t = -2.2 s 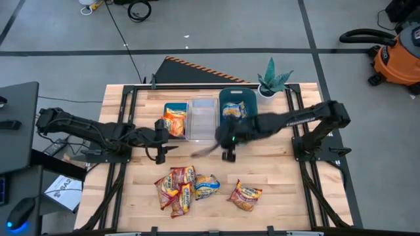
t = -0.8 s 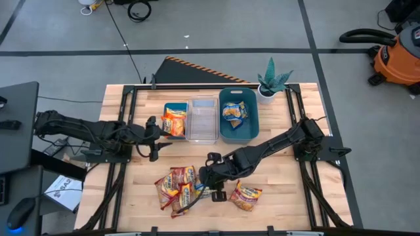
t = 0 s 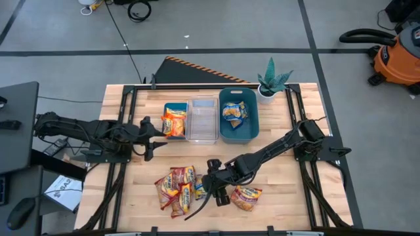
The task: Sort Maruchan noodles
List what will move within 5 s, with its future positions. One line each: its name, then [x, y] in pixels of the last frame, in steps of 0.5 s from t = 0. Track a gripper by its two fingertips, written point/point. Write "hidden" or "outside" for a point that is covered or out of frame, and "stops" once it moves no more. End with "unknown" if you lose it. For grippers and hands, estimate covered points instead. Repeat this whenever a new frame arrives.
blue and yellow noodle packet: [206, 186] [206, 186] [206, 186] [210, 180] [216, 165] [224, 144] [231, 126] [236, 124] [241, 128] stops
robot's left gripper: [166, 135]/[167, 143] [166, 135]/[167, 142] [166, 135]/[167, 142] [167, 134]/[168, 141] [167, 134]/[169, 141] [167, 134]/[169, 141] [167, 134]/[169, 141] [167, 133]/[169, 141] [168, 150]/[166, 157] [166, 174]/[164, 181] [175, 190]/[173, 199]
robot's right gripper: [209, 193]/[207, 182] [212, 194]/[209, 185] [215, 187]/[214, 183] [215, 178]/[214, 178] [217, 164]/[217, 164] [223, 144]/[223, 144] [238, 117]/[238, 117] [243, 134]/[244, 131] [226, 141]/[226, 138] [221, 157]/[221, 153] [222, 155]/[222, 151]

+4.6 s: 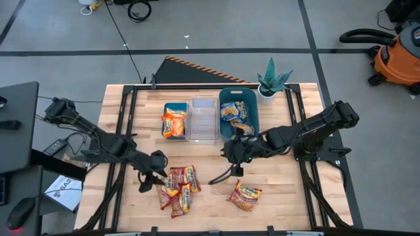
red and yellow noodle packet: [168, 190] [169, 190] [170, 191] [171, 191] [174, 178] [182, 159] [196, 131] [199, 129] stops
robot's left gripper: [167, 178]/[165, 185] [176, 189]/[174, 198] [175, 187]/[174, 195] [175, 189]/[175, 191] [173, 176]/[173, 176] [186, 136]/[186, 137] [202, 116]/[202, 116] [204, 128]/[203, 129] [204, 139]/[200, 145] [191, 154]/[187, 160] [178, 170]/[175, 176]
robot's right gripper: [221, 155]/[221, 151] [222, 155]/[223, 151] [221, 152]/[221, 147] [221, 153]/[221, 149] [220, 160]/[221, 156] [224, 165]/[224, 161] [224, 165]/[225, 160] [225, 165]/[225, 161] [225, 165]/[225, 161] [224, 163]/[225, 159] [213, 152]/[213, 148]

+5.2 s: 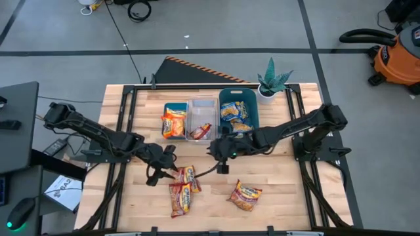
red and yellow noodle packet: [180, 199] [180, 199] [180, 199] [180, 199] [180, 199] [181, 200] [181, 198] [188, 169] [203, 127] [204, 111] [203, 111]
robot's left gripper: [178, 172]/[175, 178] [178, 176]/[175, 182] [178, 177]/[176, 184] [179, 178]/[177, 185] [183, 185]/[181, 192] [184, 184]/[182, 190] [182, 187]/[182, 187] [183, 167]/[183, 167] [197, 120]/[197, 120] [202, 110]/[202, 110] [198, 104]/[200, 110]
robot's right gripper: [207, 153]/[207, 149] [200, 152]/[200, 149] [206, 157]/[206, 153] [221, 156]/[221, 152] stops

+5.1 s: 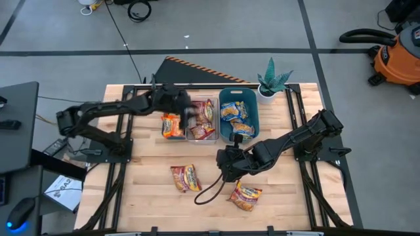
robot's left gripper: [199, 109]/[200, 116] [185, 159]/[183, 166] [174, 175]/[172, 182] [169, 181]/[167, 188] [173, 174]/[172, 181] [176, 167]/[177, 174] [176, 168]/[176, 175] [171, 167]/[171, 174] [175, 163]/[174, 171] stops
robot's right gripper: [220, 156]/[220, 152] [218, 148]/[219, 144] [219, 154]/[219, 150] [217, 153]/[217, 149] [218, 156]/[218, 152] [216, 157]/[216, 153] [211, 161]/[211, 157] [207, 173]/[206, 169] [225, 196]/[224, 190] [230, 203]/[228, 195] [232, 200]/[231, 197]

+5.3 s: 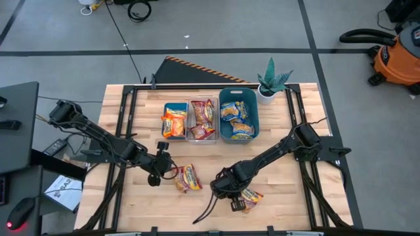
red and yellow noodle packet: [247, 198] hidden hidden hidden hidden [205, 118] [206, 115] stops
robot's left gripper: [174, 163]/[172, 170] [176, 163]/[175, 170] [178, 163]/[177, 171] [178, 163]/[177, 171] [177, 163]/[177, 171] [178, 163]/[177, 170] [176, 164]/[176, 171] [175, 164]/[176, 171] [176, 169]/[176, 173] [177, 174]/[177, 174] [181, 170]/[181, 171]
robot's right gripper: [231, 197]/[231, 197] [214, 177]/[214, 177] [198, 144]/[198, 144] [195, 112]/[195, 112] [199, 113]/[199, 113] [202, 100]/[203, 96] [195, 127]/[195, 123] [207, 147]/[207, 143] [213, 150]/[213, 145] [216, 146]/[216, 141] [219, 146]/[220, 142]

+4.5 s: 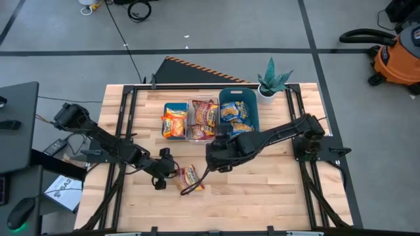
robot's left gripper: [177, 173]/[177, 173] [181, 171]/[181, 171] [185, 167]/[185, 168] [183, 169]/[182, 176] [183, 169]/[182, 175] [177, 170]/[177, 177] [168, 175]/[168, 182] [160, 173]/[159, 181] [172, 169]/[170, 177] [173, 171]/[172, 179] [176, 172]/[174, 180]
robot's right gripper: [215, 147]/[215, 142] [219, 146]/[220, 141] [227, 152]/[228, 147] [229, 159]/[230, 155] [227, 149]/[227, 144] [219, 144]/[219, 139] [218, 145]/[218, 141] [217, 149]/[217, 144] [216, 149]/[216, 144] stops

